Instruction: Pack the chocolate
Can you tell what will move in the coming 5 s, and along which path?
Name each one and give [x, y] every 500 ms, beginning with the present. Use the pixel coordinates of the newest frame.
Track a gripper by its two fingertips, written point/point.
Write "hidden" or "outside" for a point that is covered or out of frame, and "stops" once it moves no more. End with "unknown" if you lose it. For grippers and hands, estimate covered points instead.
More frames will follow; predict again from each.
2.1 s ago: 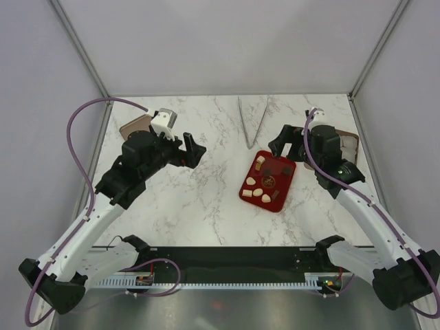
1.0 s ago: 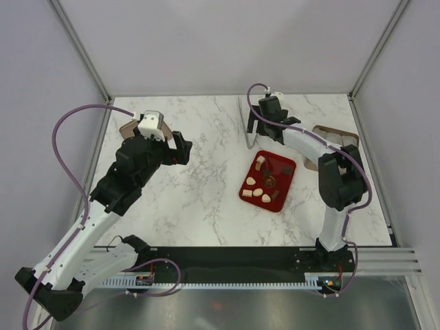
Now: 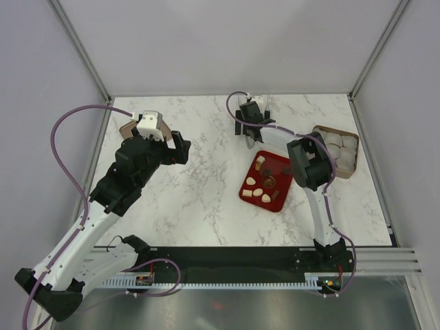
metal tongs: [252, 121] [252, 121] [252, 120] [256, 115] [273, 137] [283, 165] [279, 175] [276, 176] [277, 176] [276, 177] [282, 161]
caramel-coloured chocolate: [258, 166] [258, 166] [258, 166] [258, 166] [258, 166] [258, 166] [258, 166] [258, 166] [258, 166] [260, 164] [261, 148]
robot's right gripper: [242, 130]/[261, 130] [242, 125]/[260, 126] [244, 125]/[257, 125] [248, 113]/[260, 112] [268, 143]/[279, 142] [278, 172]/[287, 171] [273, 179]/[281, 178] [270, 180]/[279, 179] [272, 181]/[280, 179] [272, 180]/[279, 179] [276, 162]/[282, 161]

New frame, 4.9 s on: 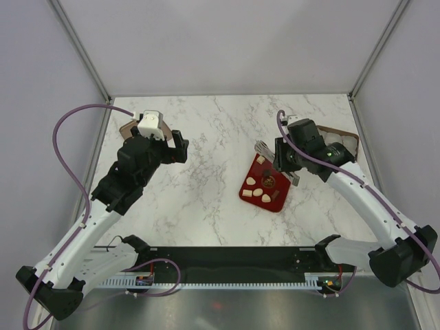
metal tongs: [277, 163] [319, 143] [338, 141] [348, 144] [347, 144] [346, 144] [325, 145] [296, 146] [281, 160] [277, 166] [277, 169]
caramel-coloured chocolate: [261, 148] hidden hidden hidden hidden hidden hidden hidden [346, 142] stops
robot's right gripper: [274, 165]/[280, 165] [311, 145]/[318, 146] [334, 148]/[341, 150] [346, 150]/[352, 152] [343, 149]/[349, 151] [344, 146]/[350, 149] [344, 144]/[353, 148] [302, 132]/[312, 134] [276, 167]/[286, 164] [272, 171]/[283, 167] [273, 175]/[283, 171]

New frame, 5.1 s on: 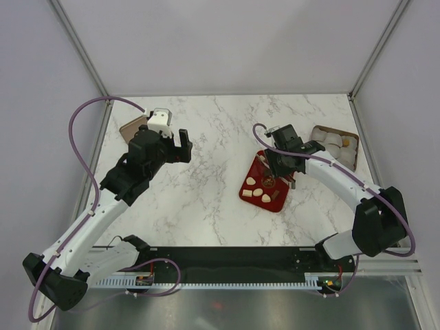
metal tongs: [277, 170] [277, 170] [280, 173] [284, 163] [300, 148] [337, 141] [337, 143] [334, 145] [332, 146] [333, 145] [319, 152]
square white chocolate: [262, 159] [263, 158] [265, 160] [270, 148] [278, 133] hidden hidden hidden hidden hidden hidden
robot's right gripper: [273, 174]/[284, 170] [274, 173]/[283, 170] [277, 175]/[283, 173] [278, 168]/[284, 166] [296, 148]/[303, 147] [335, 146]/[342, 148] [334, 145]/[340, 147] [332, 146]/[338, 148] [330, 148]/[338, 151] [328, 147]/[338, 151] [314, 145]/[324, 148]

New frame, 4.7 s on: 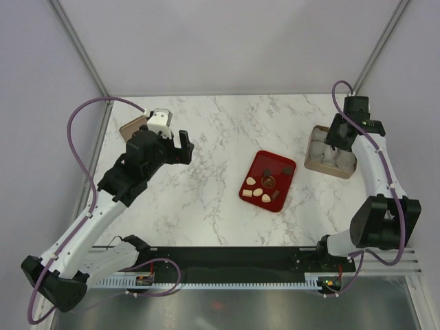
metal tongs: [334, 142] [307, 160] [297, 170] [287, 181] [282, 186] [282, 187] [283, 181] [286, 154] [310, 143] [325, 142] [323, 145]
square dark chocolate: [267, 173] [267, 173] [267, 173] [267, 173] [267, 173] [267, 173] [270, 164] [275, 136] hidden hidden hidden
robot's left gripper: [167, 141]/[192, 145] [173, 164]/[195, 170] [168, 180]/[189, 185] [162, 179]/[184, 185] stops
robot's right gripper: [328, 143]/[338, 147] [299, 168]/[309, 169] [281, 187]/[290, 187] [279, 189]/[290, 188] [274, 189]/[285, 187] [276, 190]/[285, 188] [277, 186]/[283, 185] [279, 157]/[286, 156] [318, 141]/[325, 142] [323, 143]/[330, 145] [318, 145]/[325, 146]

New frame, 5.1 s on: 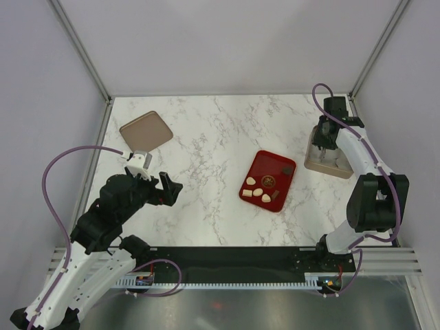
metal tongs: [322, 146] [322, 146] [305, 140] [295, 158] [295, 175] [295, 183] [296, 176] [295, 180] [293, 181] [292, 164] [314, 149]
square dark chocolate: [287, 171] [287, 171] [287, 171] [287, 171] [287, 171] [287, 171] [287, 171] [287, 171] [284, 168] [282, 151] [308, 135]
robot's right gripper: [318, 145]/[325, 147] [316, 144]/[326, 147] [309, 136]/[319, 138] [287, 162]/[298, 162] [289, 179]/[300, 179] [288, 185]/[300, 185] [289, 179]/[301, 178] [289, 183]/[301, 183] [288, 184]/[297, 184] [286, 165]/[293, 165] [312, 149]/[320, 151]

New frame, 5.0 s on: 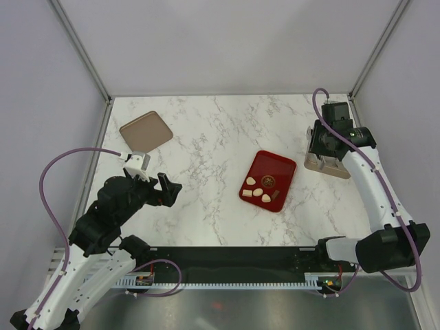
metal tongs: [316, 147] [323, 151] [321, 153] [321, 155] [320, 153] [311, 145] [273, 172] [271, 185] [270, 188] stops
square dark chocolate: [311, 134] hidden hidden hidden hidden hidden [316, 148] stops
robot's right gripper: [313, 149]/[321, 151] [320, 154]/[328, 156] [319, 154]/[326, 156] [318, 155]/[326, 158] [316, 154]/[326, 158] [308, 146]/[319, 149] [264, 179]/[274, 176] [266, 191]/[277, 187] [266, 196]/[277, 192] [266, 193]/[276, 189] [267, 192]/[274, 190]

